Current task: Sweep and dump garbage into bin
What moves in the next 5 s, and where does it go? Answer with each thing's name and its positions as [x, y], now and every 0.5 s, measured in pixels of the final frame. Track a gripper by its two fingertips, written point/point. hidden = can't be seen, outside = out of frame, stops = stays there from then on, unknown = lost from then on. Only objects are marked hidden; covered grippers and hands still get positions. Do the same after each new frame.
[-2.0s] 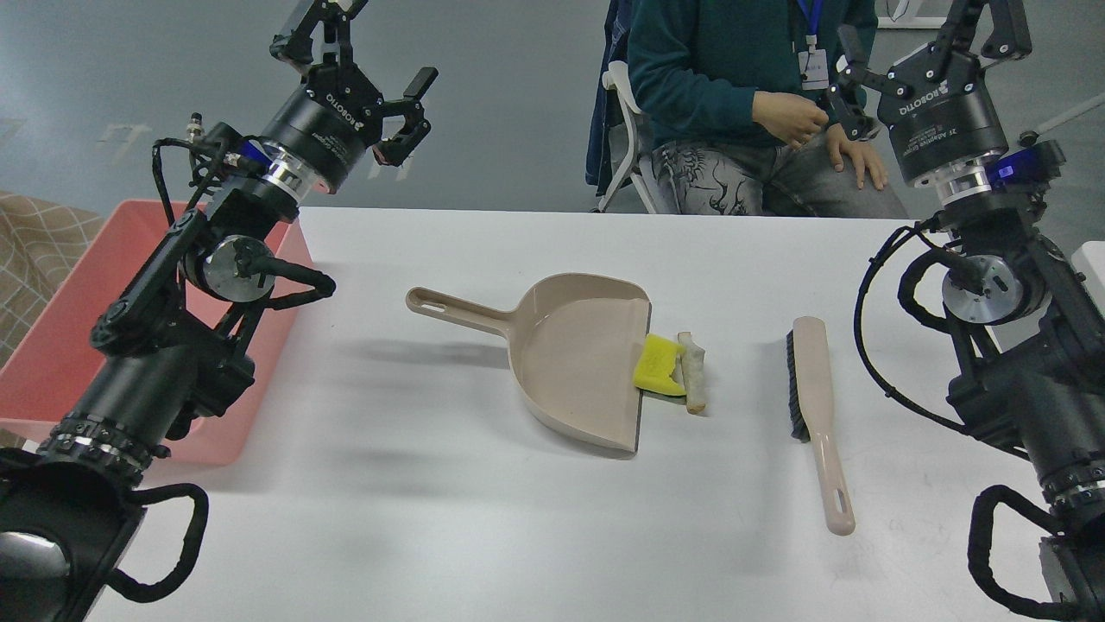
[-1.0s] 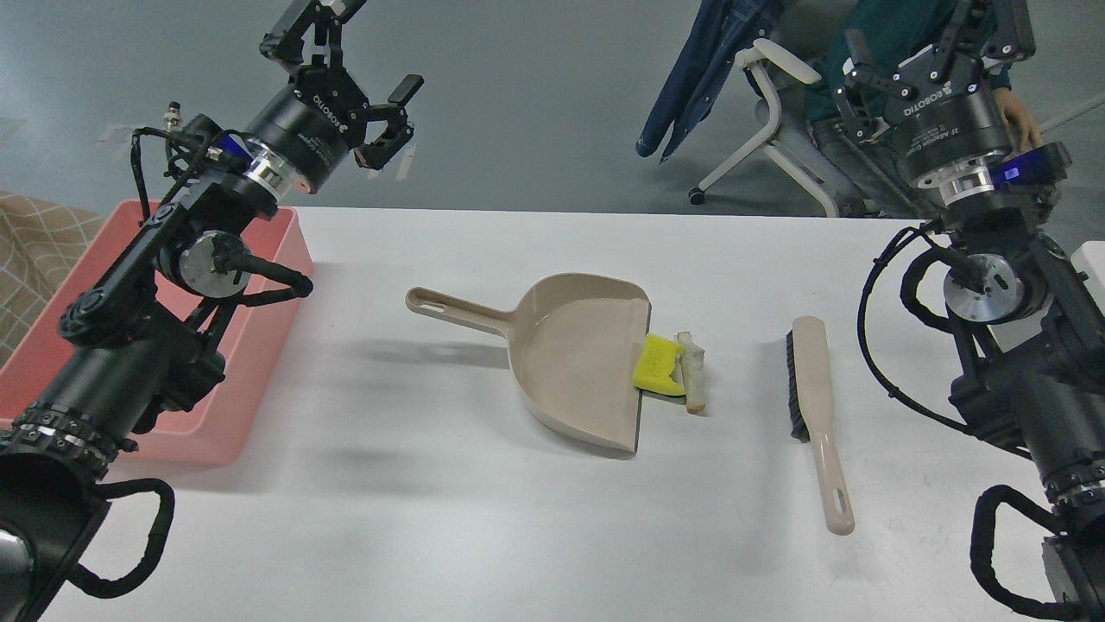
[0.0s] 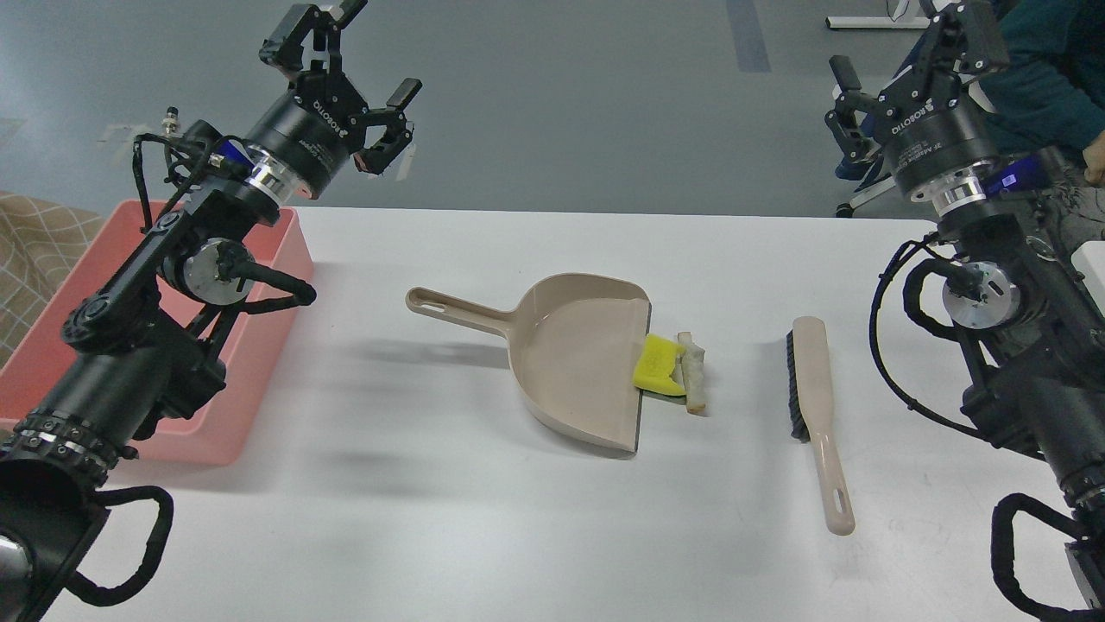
robot's left gripper: [364, 6]/[415, 82] [402, 18]/[431, 96] [386, 178]/[365, 210] [414, 295]/[379, 309] [429, 334]/[398, 360] [454, 308]/[426, 339] [464, 303]/[437, 336] [469, 290]/[449, 314] [463, 297]/[460, 301] [459, 296]/[459, 296] [459, 291]/[459, 291]
robot's right gripper: outside/[841, 53] outside/[850, 57] outside/[851, 62] outside/[848, 68] [930, 1]/[853, 70] [928, 4]/[852, 72] [926, 8]/[851, 76] [927, 7]/[851, 75] [916, 12]/[843, 80] [921, 8]/[848, 77] [927, 77]/[906, 146]

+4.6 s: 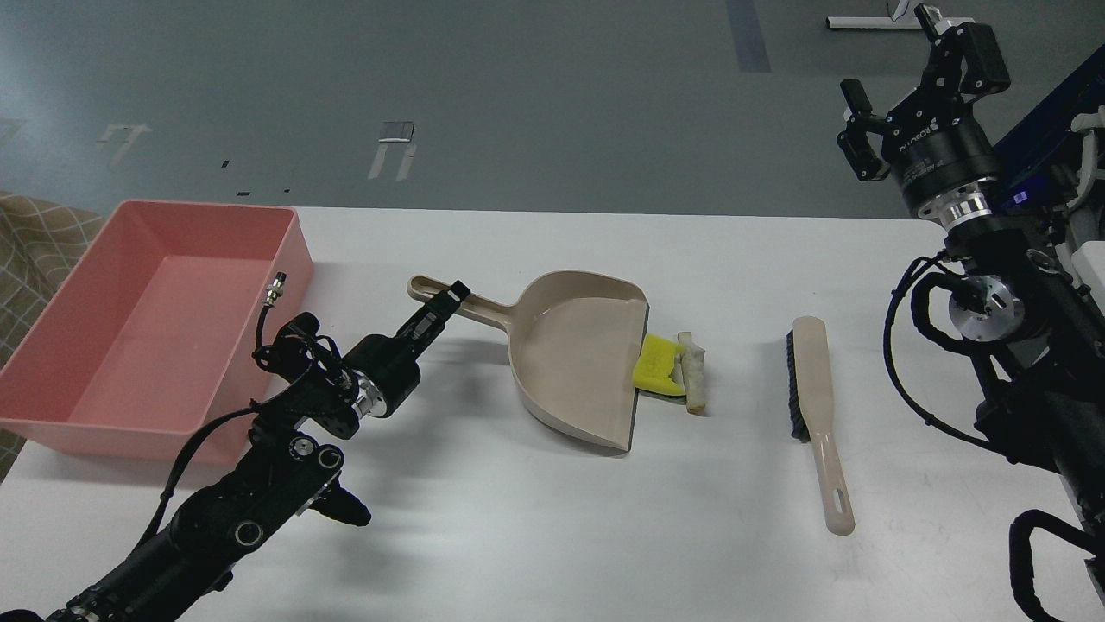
beige hand brush: [817, 411] [817, 411] [817, 411] [817, 411] [817, 411] [817, 411] [812, 411] [808, 406] [823, 392] [811, 399] [712, 383]
yellow sponge piece: [658, 366] [658, 366] [658, 366] [658, 366] [658, 366] [658, 366] [658, 366] [658, 366] [658, 366] [661, 366] [636, 374]
robot's right gripper: [931, 7]/[860, 78] [937, 155]/[938, 215] [965, 372]/[1006, 411] [863, 422]/[910, 447] [814, 433]/[860, 456] [802, 450]/[828, 462] [807, 454]/[818, 458] [821, 461]/[821, 461] [849, 432]/[849, 432] [830, 445]/[830, 445] [729, 438]/[729, 438]

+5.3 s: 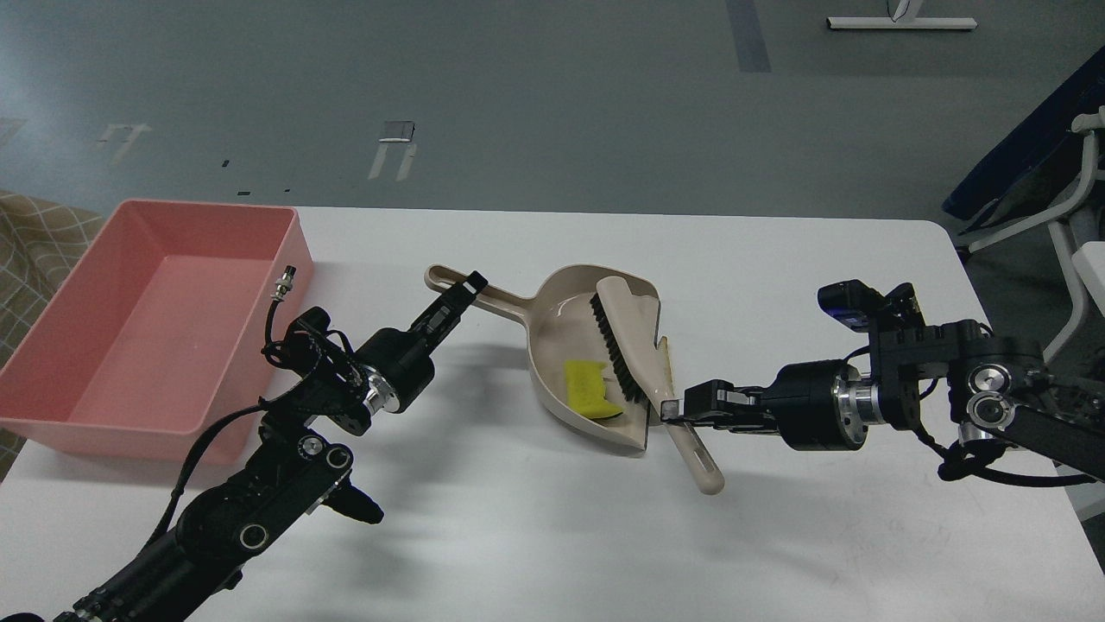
beige dustpan: [573, 346] [575, 346] [576, 346] [577, 346] [577, 346] [575, 344] [564, 300] [477, 227] [331, 176] [174, 198] [82, 209]
beige hand brush: [649, 371] [718, 335] [773, 395] [729, 401] [659, 389] [683, 329] [795, 335] [853, 362] [853, 373] [849, 377] [842, 381]
yellow sponge piece: [591, 390] [591, 390] [593, 390] [591, 390] [587, 389] [585, 386] [576, 341] [490, 269] [336, 215] [182, 236] [86, 246]
triangular bread piece: [660, 380] [660, 380] [660, 380] [639, 371] [614, 361] [609, 360] [600, 314] [517, 242] [369, 186] [219, 202] [126, 207]
robot's left gripper: [477, 285]/[477, 285] [479, 284]/[479, 284] [481, 279]/[481, 279] [482, 281]/[482, 281] [482, 281]/[482, 281] [481, 280]/[481, 280] [459, 252]/[459, 252] [371, 178]/[371, 178] [164, 132]/[164, 132] [13, 189]/[13, 189] outside
robot's right gripper: [670, 418]/[670, 418] [760, 387]/[760, 387] [821, 442]/[821, 442] [741, 462]/[741, 462] [682, 432]/[682, 432] [690, 372]/[690, 372] [824, 382]/[824, 382] [882, 416]/[882, 416] [872, 421]/[872, 421] [869, 426]/[869, 426] [865, 427]/[865, 427]

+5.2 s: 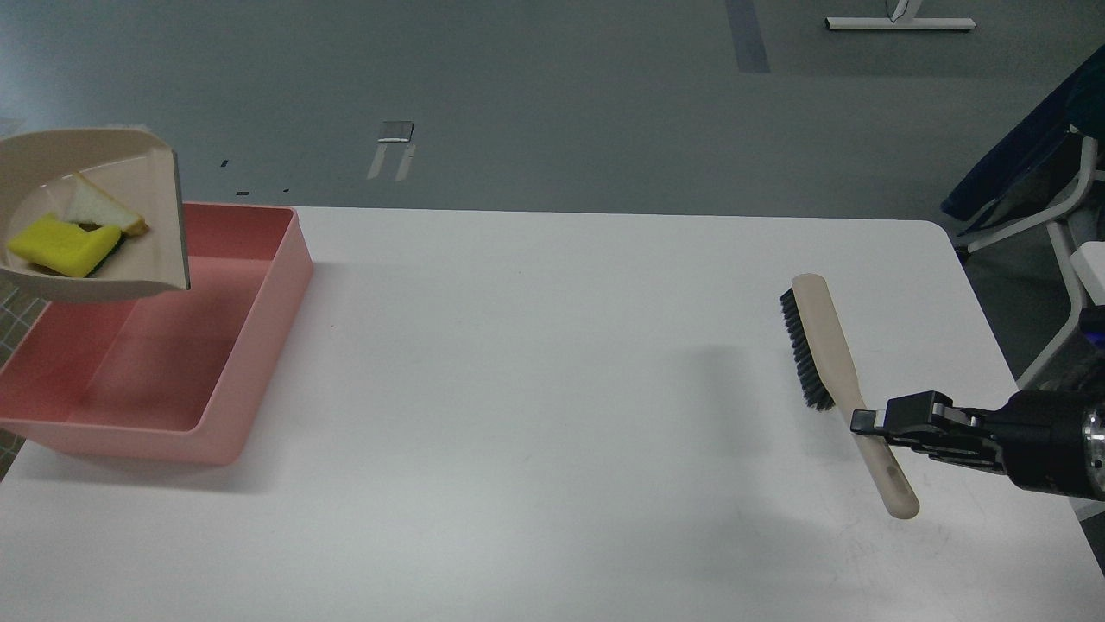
beige dustpan: [62, 211] [60, 211] [44, 220] [22, 231] [18, 217] [11, 203] [25, 200] [38, 197] [52, 171] [174, 152] [340, 142]
beige hand brush: [839, 382] [837, 380] [832, 385] [824, 391] stops
yellow sponge piece: [64, 247] [62, 247] [58, 270] [53, 300] [52, 294] [46, 286] [82, 294] [118, 302] [155, 402] stops
triangular bread piece: [104, 207] [102, 207] [117, 231] [137, 262] [205, 300] [228, 316] stops
robot's left gripper: outside outside outside outside outside outside outside outside outside outside [209, 69]/[209, 69]
robot's right gripper: [859, 429]/[859, 429] [857, 426]/[857, 426] [848, 432]/[848, 432] [845, 439]/[845, 439] stops

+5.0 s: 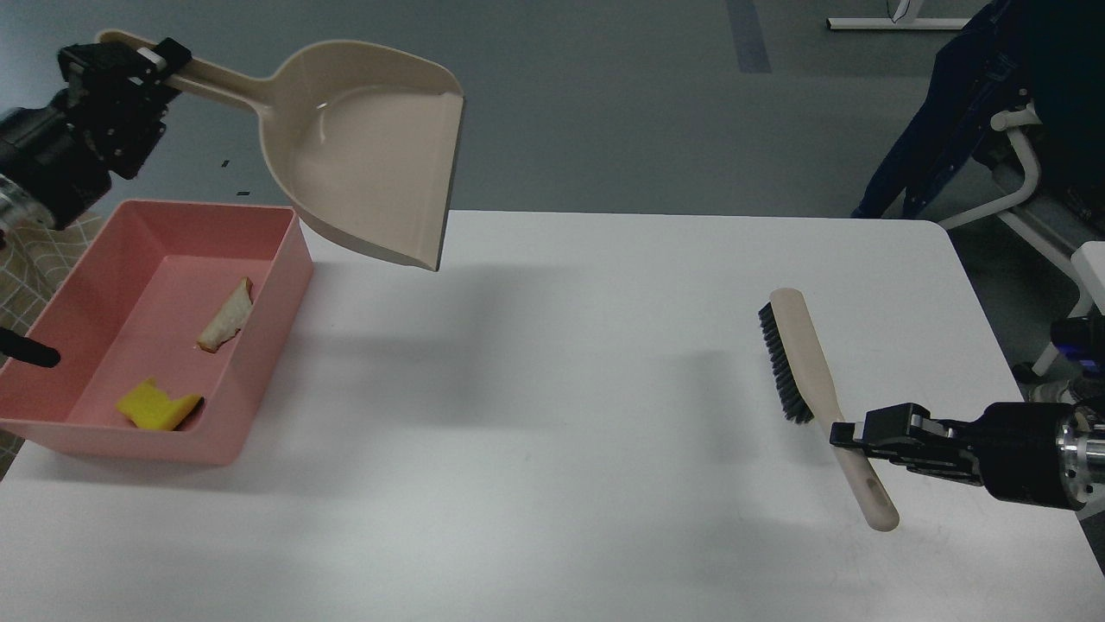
beige dustpan: [344, 142] [482, 240] [537, 307] [531, 320] [526, 332] [520, 344] [514, 352] stops
beige hand brush: [818, 394] [818, 401] [818, 403] [818, 404] [818, 406] [820, 404] [825, 403] [834, 410] [830, 416] [784, 427] [760, 432]
robot's left gripper: [217, 71]/[217, 71] [431, 177]/[431, 177] [432, 228]/[432, 228] [425, 249]/[425, 249] [427, 243]/[407, 278] [427, 251]/[405, 292] [426, 304]/[404, 345] [428, 312]/[408, 352] [425, 312]/[406, 352] [422, 308]/[403, 348] [375, 315]/[357, 354]
robot's right gripper: [840, 442]/[840, 442] [840, 449]/[840, 449] [840, 449]/[840, 449] [841, 453]/[841, 453] [840, 454]/[840, 454] [840, 446]/[840, 446] [850, 447]/[850, 447] [861, 451]/[861, 451] [846, 451]/[862, 464] [845, 452]/[872, 474] [880, 431]/[920, 463]

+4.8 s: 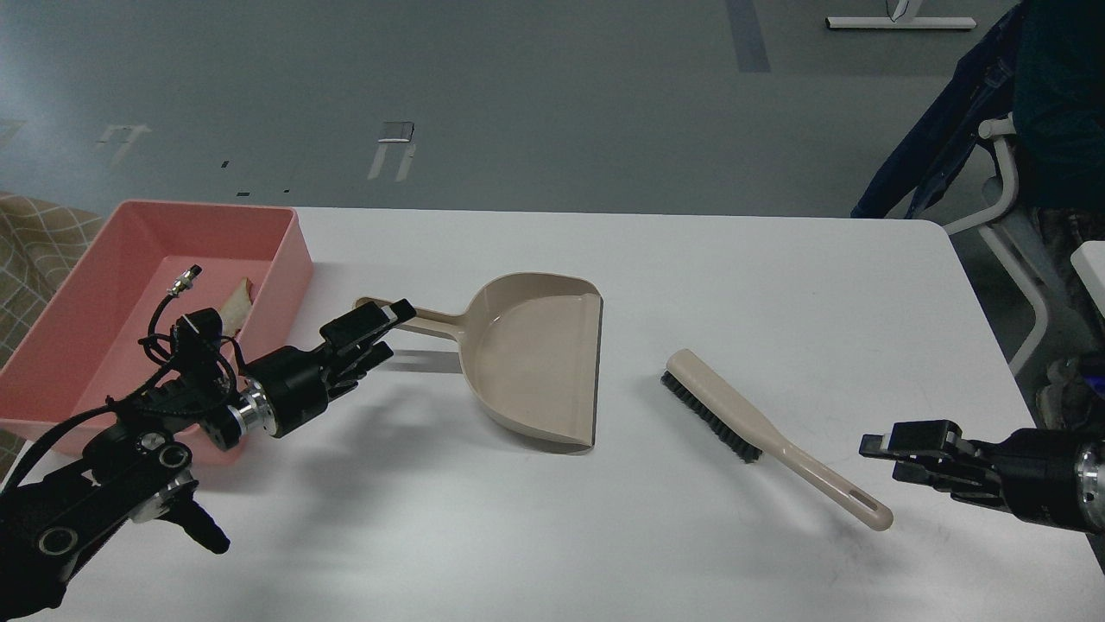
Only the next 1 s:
robot's left gripper: [407, 311]/[388, 349] [284, 223]/[289, 275] outside/[232, 57]
robot's right gripper: [862, 445]/[896, 472] [896, 348]/[934, 395] [967, 41]/[940, 125]

